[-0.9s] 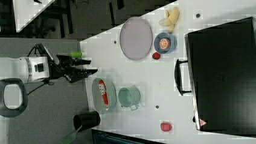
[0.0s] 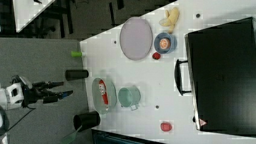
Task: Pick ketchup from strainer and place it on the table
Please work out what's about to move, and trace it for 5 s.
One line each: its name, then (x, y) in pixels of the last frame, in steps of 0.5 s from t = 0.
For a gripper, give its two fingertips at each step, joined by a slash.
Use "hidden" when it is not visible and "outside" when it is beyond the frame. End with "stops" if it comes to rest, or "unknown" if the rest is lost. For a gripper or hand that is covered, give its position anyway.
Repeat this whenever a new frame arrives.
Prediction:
red ketchup bottle: (105, 93) (105, 93) (105, 93) (105, 93) (105, 93) (103, 93) (101, 93) (86, 88) (82, 81) (112, 78) (141, 74)
black robot gripper: (64, 84)/(73, 92) (74, 90)/(81, 94) (84, 96)/(89, 97) (96, 99)/(100, 98) (106, 99)/(109, 99) (105, 98)/(108, 98) (104, 97)/(107, 97) (89, 91)/(94, 91) (85, 84)/(90, 86) (110, 80)/(116, 86) (135, 76)/(142, 85)

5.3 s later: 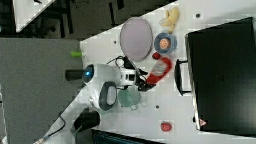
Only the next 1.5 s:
red ketchup bottle: (158, 72) (162, 78) (165, 82) (165, 82)
black robot gripper: (150, 74)/(156, 85) (127, 68)/(135, 80) (105, 64)/(115, 77) (87, 65)/(97, 79)

